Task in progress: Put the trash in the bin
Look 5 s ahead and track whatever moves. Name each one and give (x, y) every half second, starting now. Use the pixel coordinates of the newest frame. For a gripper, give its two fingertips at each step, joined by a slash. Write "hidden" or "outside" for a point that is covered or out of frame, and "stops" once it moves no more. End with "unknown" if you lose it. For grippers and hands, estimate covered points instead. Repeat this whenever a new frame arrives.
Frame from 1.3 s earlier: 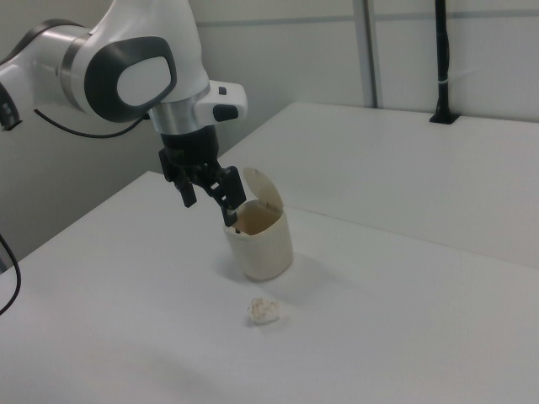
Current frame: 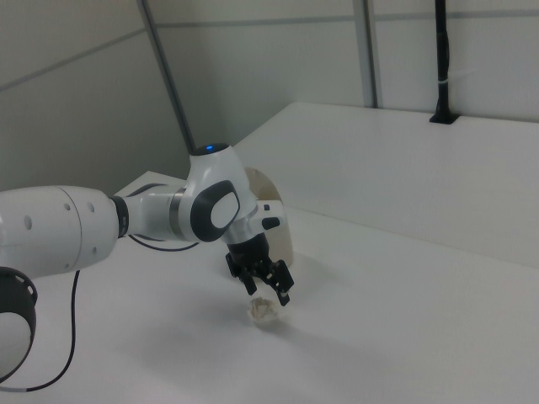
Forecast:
crumpled white paper ball: (264, 311) (262, 312) (255, 285) (247, 250) (241, 221) (243, 214) (244, 208) hidden hidden hidden hidden
gripper: (284, 302)/(254, 292) (276, 318)/(248, 310) (272, 320)/(258, 316) (267, 284)/(257, 281) (248, 220)/(238, 216) (249, 208)/(241, 203) (254, 217)/(243, 208) (255, 212)/(235, 198) (252, 238)/(224, 226) (280, 261)/(241, 246) (308, 271)/(264, 255)

